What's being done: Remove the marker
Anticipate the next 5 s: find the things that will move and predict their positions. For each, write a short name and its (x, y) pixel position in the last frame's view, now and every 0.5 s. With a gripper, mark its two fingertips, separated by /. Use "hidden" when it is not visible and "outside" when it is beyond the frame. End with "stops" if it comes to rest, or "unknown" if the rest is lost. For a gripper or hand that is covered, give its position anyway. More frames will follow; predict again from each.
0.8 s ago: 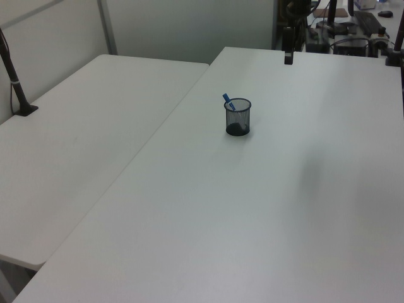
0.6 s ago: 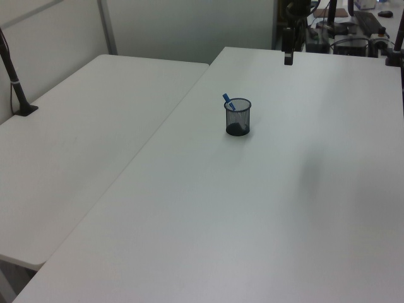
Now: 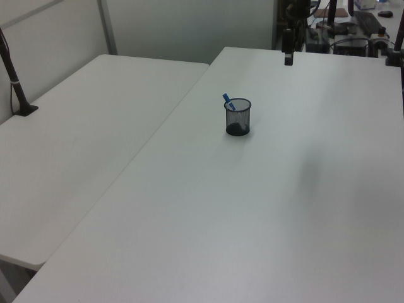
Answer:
blue and white marker: (235, 112) (235, 112) (235, 112) (235, 112) (236, 112) (235, 110) (234, 84) (235, 89) (240, 118) (241, 149) (241, 158)
gripper: (296, 51)/(289, 65) (271, 61)/(262, 74) (244, 78)/(233, 90) (234, 87)/(224, 97) (226, 97)/(221, 102) (224, 96)/(221, 99) (222, 67)/(219, 69) (222, 68)/(219, 70) (223, 104)/(221, 106) (223, 136)/(221, 140) (228, 121)/(218, 136)

